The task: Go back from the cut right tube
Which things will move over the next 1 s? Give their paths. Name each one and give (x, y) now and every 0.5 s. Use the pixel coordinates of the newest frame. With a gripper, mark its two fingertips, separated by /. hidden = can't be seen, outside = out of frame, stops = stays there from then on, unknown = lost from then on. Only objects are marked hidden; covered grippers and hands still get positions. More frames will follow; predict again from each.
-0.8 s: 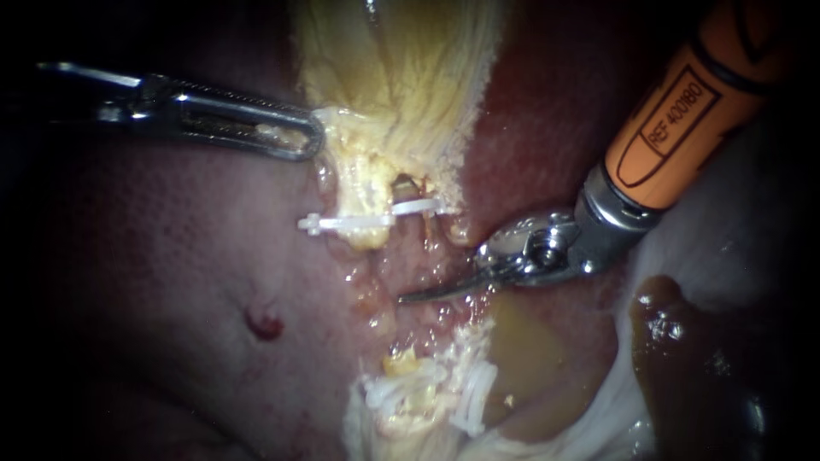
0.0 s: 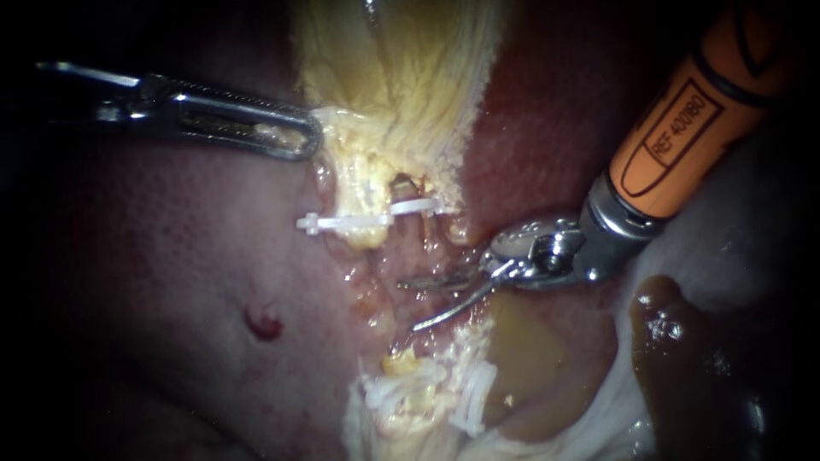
right gripper (curved scissors): (397, 286)/(414, 329) (436, 256)/(451, 318) (492, 226)/(502, 300)

